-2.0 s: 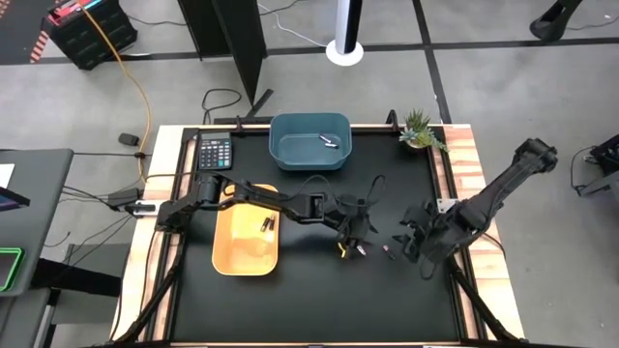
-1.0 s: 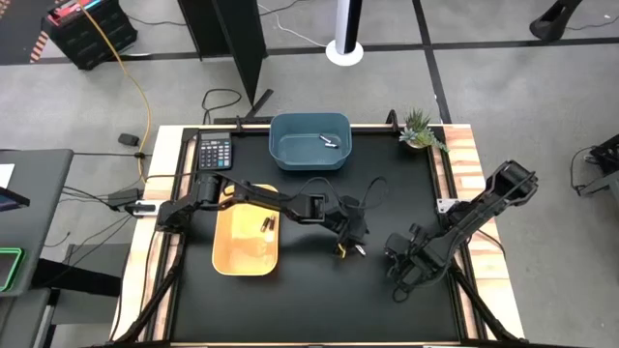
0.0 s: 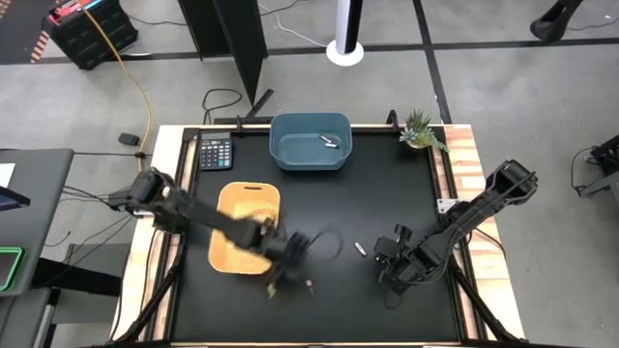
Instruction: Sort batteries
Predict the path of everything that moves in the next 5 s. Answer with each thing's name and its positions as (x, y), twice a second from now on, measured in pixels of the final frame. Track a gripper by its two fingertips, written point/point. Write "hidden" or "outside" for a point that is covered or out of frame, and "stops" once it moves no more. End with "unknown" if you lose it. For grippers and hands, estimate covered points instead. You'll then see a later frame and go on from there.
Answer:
yellow plastic bin: (245, 228) (244, 235) (243, 241) (242, 247) stops
left gripper: (285, 287)/(301, 275) (283, 293)/(298, 280) (281, 299)/(296, 285) (279, 304)/(293, 291) (280, 304)/(292, 292) (282, 304)/(292, 294) (288, 300)/(293, 296) (294, 290)/(298, 287) (269, 272)/(273, 268) (253, 250)/(257, 246) (249, 243)/(253, 239)
right gripper: (374, 259)/(381, 246) (371, 259)/(378, 245) (368, 259)/(376, 245) (366, 259)/(373, 245) (365, 259)/(373, 245) (365, 259)/(372, 245) (365, 259)/(372, 245) (363, 259)/(371, 245) (362, 258)/(369, 243) (361, 258)/(362, 240) (360, 257)/(362, 243)

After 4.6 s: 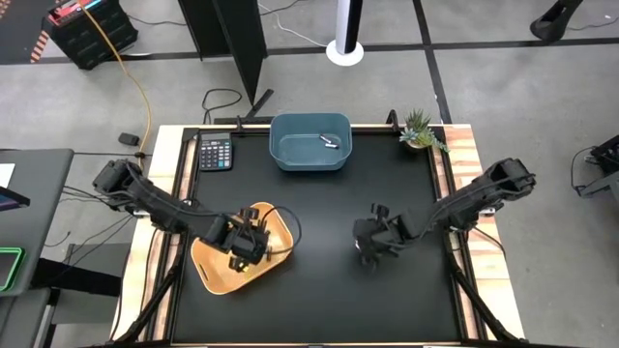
blue plastic bin: (310, 141) (310, 141) (310, 141) (310, 141) (310, 141) (310, 141) (310, 141) (310, 141) (312, 141) (328, 135) (341, 158)
left gripper: (251, 246)/(254, 242) (249, 243)/(253, 238) (246, 241)/(251, 234) (238, 245)/(246, 227) (238, 245)/(246, 225) stops
right gripper: (361, 258)/(361, 240) (360, 257)/(363, 243) (359, 255)/(364, 247) (358, 252)/(363, 247) (346, 236)/(351, 232) (334, 177)/(337, 173) (336, 155)/(338, 145) (338, 162)/(341, 149) (337, 165)/(340, 158) (341, 164)/(343, 159) (352, 190)/(355, 185)

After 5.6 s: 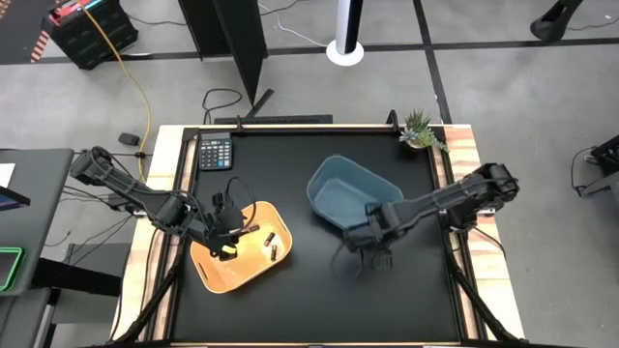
yellow plastic bin: (242, 247) (242, 247) (242, 247) (242, 247) (242, 247) (268, 257) (279, 261) (284, 263) stops
blue plastic bin: (354, 195) (354, 212) (352, 214) (352, 214) (352, 215) (352, 215) (352, 215) (352, 215) (352, 216) (347, 223) (343, 227)
black and copper battery: (252, 229) (252, 229) (252, 229) (252, 229) (252, 229) (265, 242) (272, 247) (278, 248) stops
silver and black battery: hidden hidden hidden hidden (366, 242) (366, 242) (366, 242) (366, 242) (365, 243) (357, 252) (349, 258)
left gripper: (239, 241)/(247, 221) (239, 241)/(247, 221) (237, 240)/(244, 224) (220, 247)/(226, 237) (204, 255)/(208, 249) (210, 261)/(214, 257) (216, 261)/(219, 257) (220, 260)/(223, 257) (221, 260)/(224, 256) (221, 260)/(224, 256) (230, 261)/(233, 258)
right gripper: (368, 230)/(371, 225) (369, 250)/(372, 246) (368, 256)/(372, 247) (368, 257)/(373, 249) (368, 259)/(373, 250) (369, 258)/(374, 250) (373, 241)/(376, 235) (377, 220)/(379, 216) (379, 218)/(381, 214) (377, 234)/(379, 230) (374, 242)/(376, 238)

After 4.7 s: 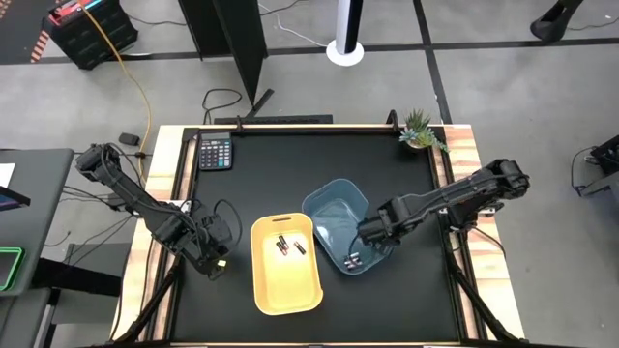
yellow plastic bin: (286, 264) (286, 264) (286, 264) (285, 263) (285, 262) (285, 260) (284, 255) (283, 248) (283, 246) (283, 243) (282, 236)
black and copper battery: (281, 248) (281, 248) (280, 248) (279, 248) (279, 247) (279, 245) (277, 241) (276, 236) (276, 235) (277, 231) (278, 225)
silver and black battery: (352, 257) (347, 259) (342, 260) (339, 261) (339, 261) (339, 261) (339, 261) (338, 261) stops
left gripper: (221, 260)/(224, 256) (236, 262)/(238, 258) (250, 264)/(252, 261) (261, 270)/(264, 268) (269, 284)/(272, 281) (277, 297)/(280, 295) (284, 300)/(288, 298) (281, 294)/(285, 292) (275, 294)/(279, 292) (274, 288)/(278, 286) (273, 280)/(277, 278)
right gripper: (376, 242)/(378, 238) (373, 242)/(374, 239) (370, 243)/(371, 239) (368, 244)/(368, 240) (368, 244)/(368, 240) (368, 244)/(368, 240) (368, 244)/(368, 240) (365, 243)/(366, 239) stops

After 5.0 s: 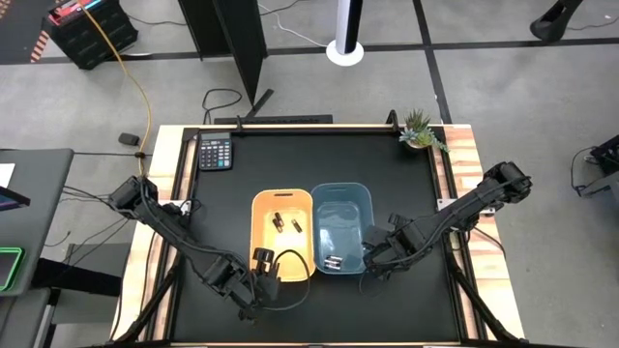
left gripper: (273, 280)/(277, 278) (273, 279)/(277, 277) (273, 277)/(277, 276) (275, 275)/(278, 273) (280, 258)/(281, 255) (270, 224)/(270, 222) (253, 212)/(253, 210) (249, 213)/(249, 211) (244, 211)/(244, 209) stops
right gripper: (363, 246)/(364, 242) (363, 246)/(364, 242) (364, 246)/(365, 242) (368, 245)/(369, 241) (364, 249)/(365, 246) (352, 243)/(352, 240) (375, 215)/(375, 213) (388, 214)/(388, 212) stops

